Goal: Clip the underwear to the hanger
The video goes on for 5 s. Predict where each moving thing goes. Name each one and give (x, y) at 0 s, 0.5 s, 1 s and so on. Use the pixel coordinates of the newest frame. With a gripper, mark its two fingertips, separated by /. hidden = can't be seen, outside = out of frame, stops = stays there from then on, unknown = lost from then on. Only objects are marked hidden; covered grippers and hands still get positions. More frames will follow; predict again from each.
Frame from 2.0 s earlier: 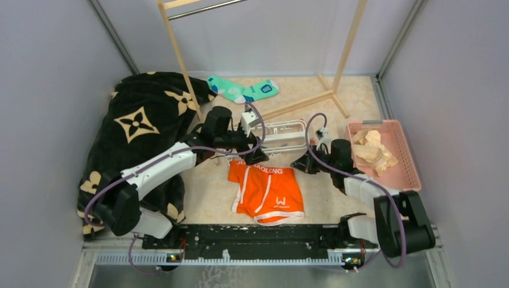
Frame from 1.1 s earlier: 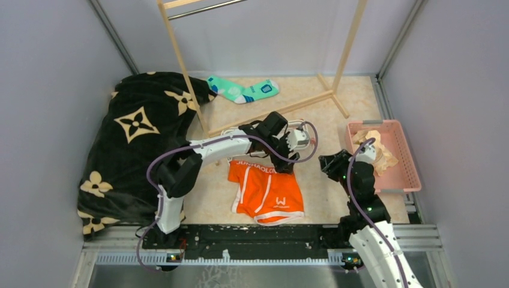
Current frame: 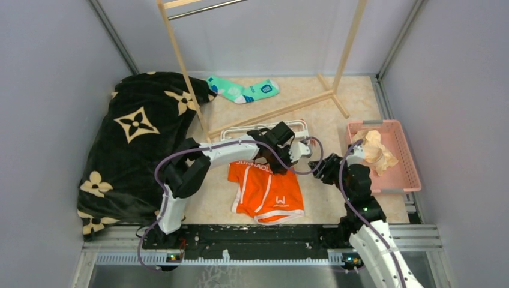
robot's left gripper: (285, 174)/(285, 174) (280, 172)/(280, 172) (279, 174)/(279, 174) (277, 174)/(277, 174) (276, 175)/(276, 175) (275, 176)/(275, 176) (275, 175)/(275, 175) (272, 156)/(272, 178) (261, 138)/(266, 159) (261, 133)/(275, 145) (255, 128)/(273, 129)
robot's right gripper: (310, 162)/(318, 165) (294, 169)/(301, 164) (288, 164)/(293, 157) (284, 168)/(288, 161) (283, 171)/(288, 165) (281, 170)/(285, 165) (281, 171)/(283, 168) (285, 163)/(285, 163) (290, 167)/(291, 167) (301, 169)/(301, 169) (302, 168)/(303, 168)

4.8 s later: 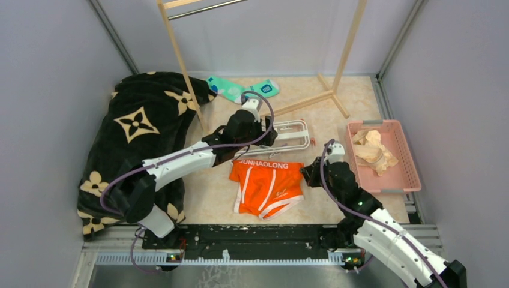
orange underwear: (267, 188) (269, 188) (271, 188) (272, 189) (272, 189) (272, 189) (272, 190) (273, 190) (278, 187) stops
white clip hanger: (266, 138) (267, 139) (269, 140) (270, 141) (270, 141) (270, 141) (269, 142) (268, 142) (274, 138) (278, 136) (274, 142)
robot's left gripper: (258, 131)/(276, 133) (259, 125)/(277, 127) (274, 135)/(287, 146) (297, 137)/(303, 150) (298, 143)/(302, 156) (297, 148)/(299, 154) (295, 149)/(296, 153) (293, 150)/(294, 154) (288, 138)/(289, 143) (281, 144)/(281, 149) (290, 152)/(290, 156)
robot's right gripper: (302, 168)/(302, 168) (305, 170)/(305, 170) (312, 173)/(313, 173) (308, 176)/(308, 176) (307, 177)/(307, 177) (306, 177)/(307, 177) (308, 177)/(309, 178) (306, 167)/(306, 167) (299, 164)/(299, 164) (296, 165)/(296, 164) (299, 168)/(299, 168)

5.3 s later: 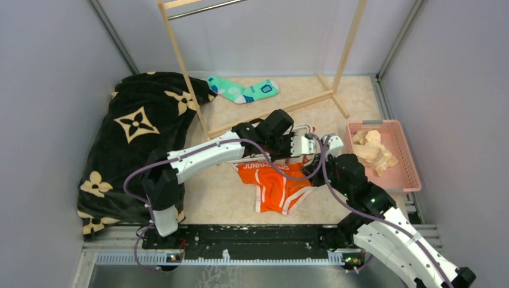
white clip hanger: (270, 145) (267, 147) (266, 146) (266, 144) (266, 142) (266, 142) (265, 142) (264, 143) (263, 142) (260, 141) (258, 144)
robot's left gripper: (289, 153)/(289, 157) (290, 157)/(290, 161) (289, 156)/(289, 160) (289, 150)/(289, 154) (285, 144)/(285, 148) (284, 144)/(285, 148) (278, 149)/(278, 153) (276, 153)/(275, 157) (275, 151)/(274, 155) (272, 151)/(271, 155) (269, 155)/(268, 159)
robot's right gripper: (302, 168)/(303, 168) (306, 176)/(310, 176) (308, 166)/(316, 166) (305, 160)/(313, 158) (303, 154)/(314, 150) (301, 152)/(309, 147) (295, 159)/(302, 150) (294, 172)/(299, 158) (291, 159)/(297, 145) (296, 163)/(304, 148) (286, 173)/(290, 157)

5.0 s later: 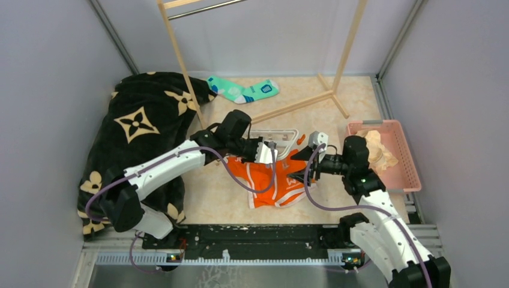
white clip hanger: (258, 144) (257, 145) (257, 144) (256, 143) (256, 143) (257, 143) (258, 142) (259, 139) (259, 131) (255, 128) (253, 127)
robot's left gripper: (269, 155)/(268, 159) (268, 156)/(267, 160) (268, 156)/(267, 160) (267, 155)/(266, 159) (268, 154)/(267, 158) (268, 154)/(267, 158) (270, 153)/(269, 158) (270, 133)/(272, 152) (264, 133)/(272, 150) (277, 138)/(286, 151) (280, 142)/(289, 154)
robot's right gripper: (287, 173)/(290, 157) (287, 172)/(287, 156) (285, 171)/(283, 155) (280, 173)/(278, 157) (278, 170)/(278, 158) (277, 165)/(278, 157) (280, 163)/(282, 157) (284, 157)/(286, 154) (289, 140)/(291, 138) (291, 137)/(293, 136) (291, 134)/(293, 133)

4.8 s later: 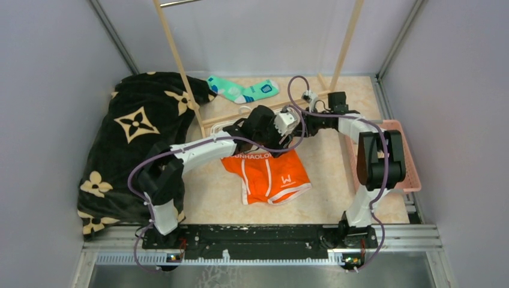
robot's left gripper: (280, 139)/(288, 151) (281, 147)/(290, 159) (273, 141)/(281, 152) (272, 145)/(280, 156) (276, 149)/(276, 149) (268, 157)/(268, 157) (276, 170)/(277, 175) (280, 157)/(290, 175) (267, 145)/(276, 158) (269, 143)/(278, 154) (260, 143)/(270, 153)
robot's right gripper: (291, 134)/(293, 133) (291, 134)/(293, 133) (290, 132)/(292, 131) (289, 132)/(291, 131) (289, 132)/(291, 131) (289, 133)/(291, 132) (289, 133)/(290, 132) (289, 134)/(290, 133) (287, 135)/(289, 134) (286, 132)/(287, 131) (280, 132)/(282, 131)

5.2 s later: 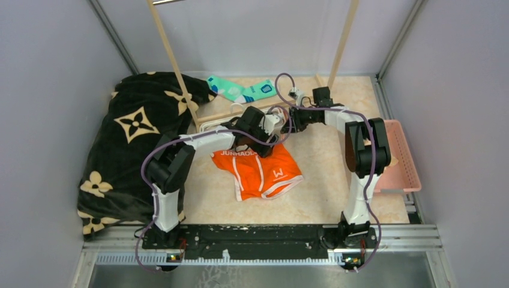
orange underwear: (258, 169) (258, 170) (258, 173) (257, 173) (256, 179) stops
robot's left gripper: (261, 144)/(271, 154) (266, 152)/(267, 152) (267, 155)/(267, 155) (268, 162)/(268, 162) (281, 180)/(282, 183) (272, 158)/(281, 171) (262, 157)/(266, 174) (262, 166)/(258, 183) (263, 166)/(258, 182) (266, 163)/(262, 178) (268, 162)/(265, 174)

